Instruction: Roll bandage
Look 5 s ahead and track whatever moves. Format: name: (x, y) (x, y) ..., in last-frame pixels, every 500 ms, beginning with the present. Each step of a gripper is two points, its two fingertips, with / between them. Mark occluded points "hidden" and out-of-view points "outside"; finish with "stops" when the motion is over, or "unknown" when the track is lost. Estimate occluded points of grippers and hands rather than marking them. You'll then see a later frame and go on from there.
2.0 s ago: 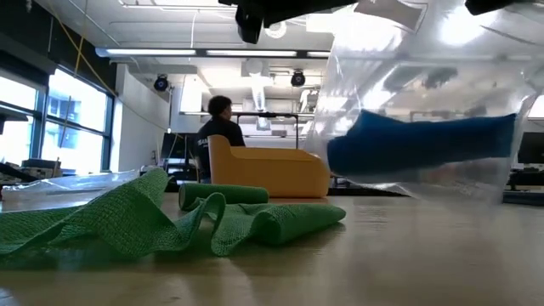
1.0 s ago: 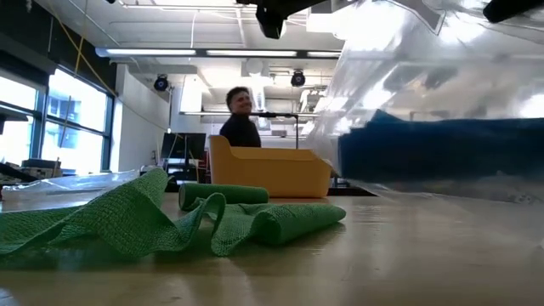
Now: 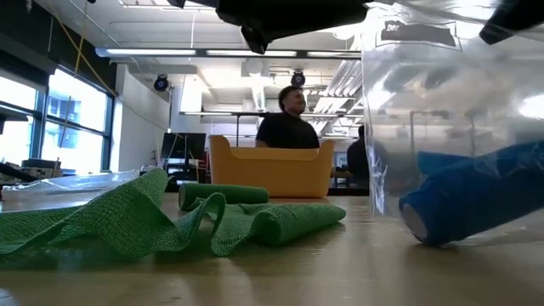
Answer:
blue bandage roll: (484, 193) (480, 190) (474, 186) (471, 179) (470, 181) (470, 184) (476, 181) (477, 185) (471, 189) (453, 176) (449, 172)
clear sliding zipper bag: (484, 121) (478, 122) (474, 119) (472, 113) (472, 113) (472, 115) (476, 113) (475, 117) (468, 118) (450, 112) (446, 110)
robot's left gripper: (368, 10)/outside (374, 24)/(379, 17) (375, 20)/(386, 2) outside outside outside outside (373, 5)/(374, 3) outside outside outside
robot's right gripper: (507, 31)/(488, 41) (496, 30)/(495, 31) (495, 29)/(495, 29) (495, 31)/(495, 31) (495, 26)/(495, 26) (495, 27)/(495, 27) (495, 25)/(495, 25) outside outside/(401, 14) (409, 9)/(408, 10) (410, 5)/(409, 5)

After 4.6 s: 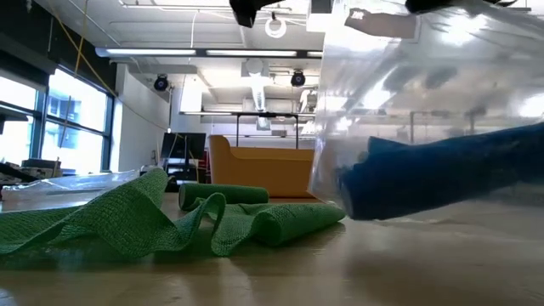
robot's left gripper: outside outside (356, 14)/outside outside outside outside outside outside outside outside outside

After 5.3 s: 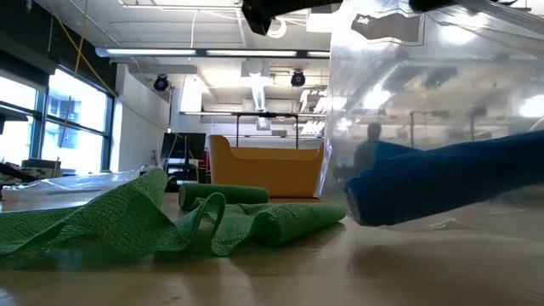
blue bandage roll: (452, 177) (441, 169) (420, 165) (414, 165) (421, 165) (428, 163) (437, 160) (440, 157) (419, 152) (398, 147) (395, 145)
clear sliding zipper bag: (452, 114) (441, 109) (422, 104) (416, 102) (421, 102) (427, 102) (435, 99) (438, 98) (421, 96) (403, 95) (400, 95)
robot's right gripper: (412, 6)/(412, 6) (411, 4)/(411, 4) outside outside (410, 14)/(400, 26) outside outside outside stops

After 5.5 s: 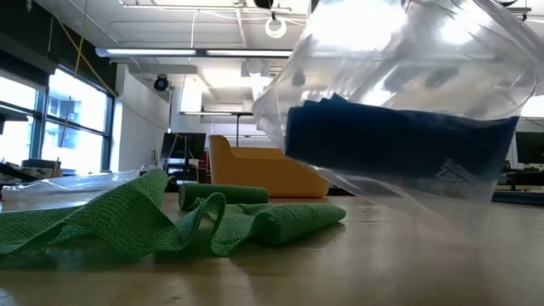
blue bandage roll: (398, 143) (377, 146) (386, 148) (394, 149) (404, 150) (398, 150) (395, 147) (396, 147) (393, 146) stops

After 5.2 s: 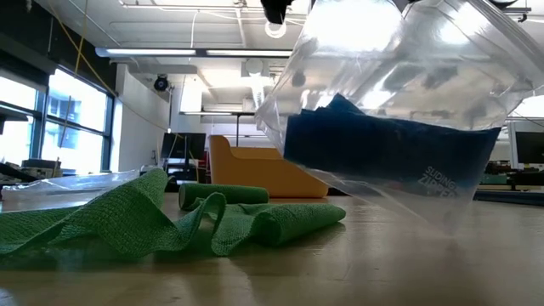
blue bandage roll: (389, 148) (397, 149) (395, 156) (396, 160) (397, 163) (394, 163) (370, 153) (346, 143) (330, 141) (316, 142) (302, 142)
clear sliding zipper bag: (398, 97) (402, 98) (393, 97) (393, 98) (396, 100) (394, 101) (375, 97) (356, 93) (337, 102) (317, 116) (298, 129)
robot's right gripper: outside (406, 0)/(406, 0) outside outside outside (419, 2)/(417, 4) (500, 30)/(494, 33) outside/(393, 0) (348, 39)/(348, 40) (298, 64)/(298, 64) (282, 113)/(282, 113)

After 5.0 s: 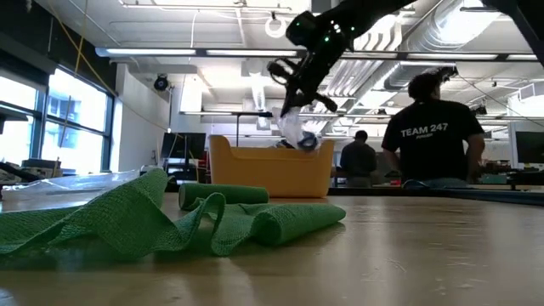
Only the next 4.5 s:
clear sliding zipper bag: (298, 129) (304, 138) (311, 146) (318, 154) (327, 156) stops
yellow plastic bin: (271, 169) (274, 169) (277, 169) (281, 169) (285, 169) stops
clear plastic bag: (75, 186) (75, 186) (75, 186) (75, 186) (75, 186) (75, 186) (88, 187) (153, 189) (166, 190) (145, 190)
robot's left gripper: outside outside outside outside outside outside (49, 156)/(52, 161) (166, 151)/(169, 150) (129, 148)/(125, 151) (93, 208)/(88, 211)
robot's right gripper: (282, 113)/(282, 113) (275, 107)/(275, 107) (262, 105)/(262, 105) (320, 137)/(320, 137) (343, 134)/(354, 133) (369, 78)/(378, 78) (383, 35)/(379, 64) outside/(356, 32) outside/(348, 26) outside/(348, 23)

